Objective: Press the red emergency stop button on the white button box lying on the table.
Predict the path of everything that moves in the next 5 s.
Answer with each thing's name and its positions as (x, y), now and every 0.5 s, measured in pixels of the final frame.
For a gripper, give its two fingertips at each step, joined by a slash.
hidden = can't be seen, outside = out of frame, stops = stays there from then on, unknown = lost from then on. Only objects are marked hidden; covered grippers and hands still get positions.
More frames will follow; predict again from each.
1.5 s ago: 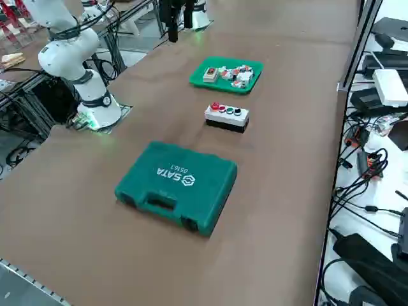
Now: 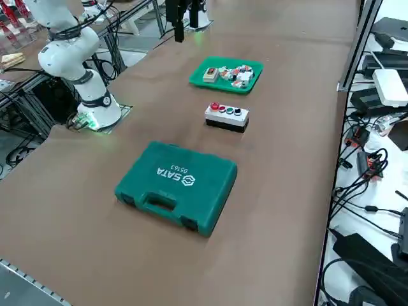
gripper: (179, 42)/(195, 28) (182, 43)/(195, 30) (185, 42)/(187, 40) (185, 47)/(185, 47) (199, 69)/(199, 69) (211, 86)/(211, 86) (214, 98)/(214, 98) (215, 101)/(215, 100) (216, 103)/(216, 103) stops

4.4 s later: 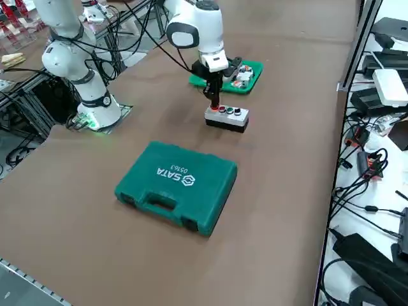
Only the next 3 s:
gripper: (216, 105)/(216, 104) (216, 105)/(216, 105) (216, 106)/(216, 105) (216, 105)/(216, 105) (217, 94)/(217, 94) (207, 65)/(212, 60) (197, 56)/(213, 45)

